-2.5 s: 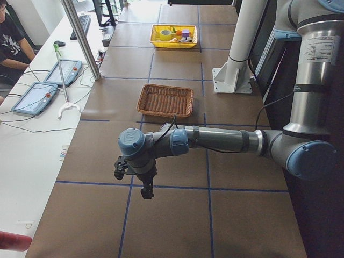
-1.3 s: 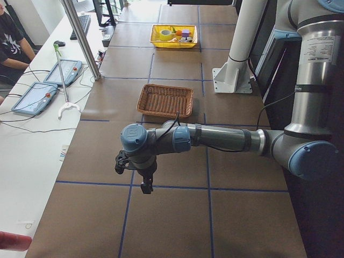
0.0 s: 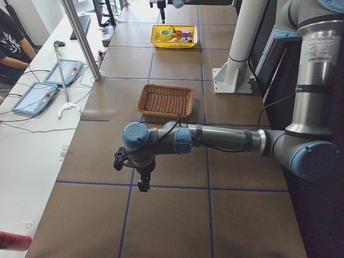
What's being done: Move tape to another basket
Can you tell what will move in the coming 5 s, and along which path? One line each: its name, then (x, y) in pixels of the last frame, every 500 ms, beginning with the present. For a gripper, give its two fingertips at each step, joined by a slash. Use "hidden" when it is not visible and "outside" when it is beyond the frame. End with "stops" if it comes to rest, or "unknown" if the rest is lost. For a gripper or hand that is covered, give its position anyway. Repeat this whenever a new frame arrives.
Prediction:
yellow tape roll: (166, 35) (166, 35) (166, 35) (166, 35) (164, 31) (163, 26) (164, 24) (170, 25) (176, 26) (182, 26) (186, 21)
robot's left gripper: (148, 188)/(152, 168) (146, 187)/(151, 167) (146, 185)/(151, 166) (146, 184)/(151, 165) (146, 183)/(151, 163) (146, 162)/(150, 143) (153, 123)/(154, 106) (158, 88)/(158, 73) (161, 70)/(162, 55) (172, 50)/(169, 34) (183, 34)/(178, 18)
robot's right gripper: (164, 25)/(162, 21) (165, 32)/(163, 27) (166, 35)/(164, 30) (166, 36)/(164, 33) (163, 32)/(163, 31) (161, 24)/(161, 23) (166, 26)/(166, 26) (174, 35)/(174, 35) (180, 36)/(180, 37) (183, 32)/(183, 33) (188, 28)/(188, 30)

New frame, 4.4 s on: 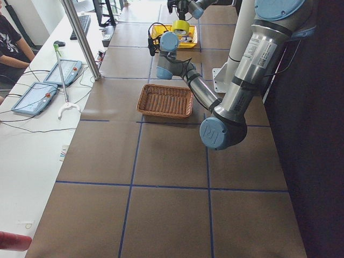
yellow tape roll: (181, 27) (185, 23) (189, 18) (191, 18) (192, 19) (194, 21) (192, 25) (189, 30) (186, 35) (178, 59) (172, 81)
robot's left gripper: (169, 55)/(167, 40) (180, 37)/(176, 21) (188, 28)/(183, 14) (189, 25)/(185, 11) (191, 23)/(186, 9) (192, 21)/(188, 10) (189, 18)/(188, 14) (188, 16)/(188, 16) (186, 25)/(186, 25) (178, 50)/(178, 49) (169, 77)/(169, 76)
robot's right gripper: (182, 33)/(182, 34) (187, 29)/(187, 31) (190, 26)/(190, 28) (193, 28)/(194, 30) (195, 29)/(195, 31) (195, 29)/(196, 32) (195, 29)/(196, 33) (193, 24)/(196, 34) (186, 24)/(189, 34) (174, 30)/(177, 37) (169, 30)/(172, 35)

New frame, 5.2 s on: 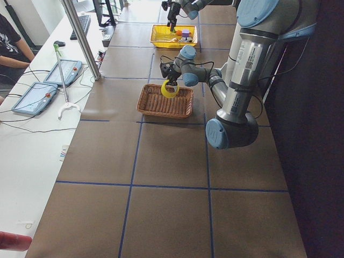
yellow tape roll: (170, 89) (169, 94) (168, 98) (168, 101) (169, 102) stops
robot's left gripper: (168, 84)/(168, 83) (168, 89)/(168, 89) (167, 95)/(167, 95) (168, 99)/(168, 99) (170, 100)/(170, 100) (163, 95)/(162, 85) (151, 90)/(154, 80) (129, 118)/(137, 105) (112, 162)/(125, 145) (119, 178)/(128, 158) (140, 184)/(146, 164)
robot's right gripper: (168, 29)/(171, 33) (168, 29)/(171, 33) (167, 30)/(170, 34) (166, 32)/(169, 35) (166, 32)/(169, 36) (165, 31)/(168, 35) (160, 19)/(162, 20) (163, 9)/(164, 7) outside outside (176, 2)/outside

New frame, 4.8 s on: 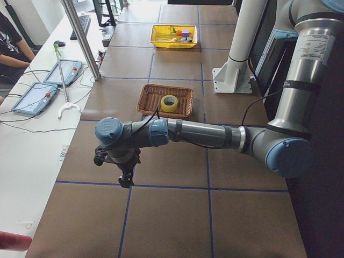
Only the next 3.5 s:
robot's left gripper: (132, 183)/(138, 163) (151, 182)/(156, 163) (155, 181)/(159, 162) (158, 182)/(161, 163) (157, 178)/(161, 159) (161, 183)/(166, 164) (163, 184)/(168, 164) (166, 187)/(169, 168)

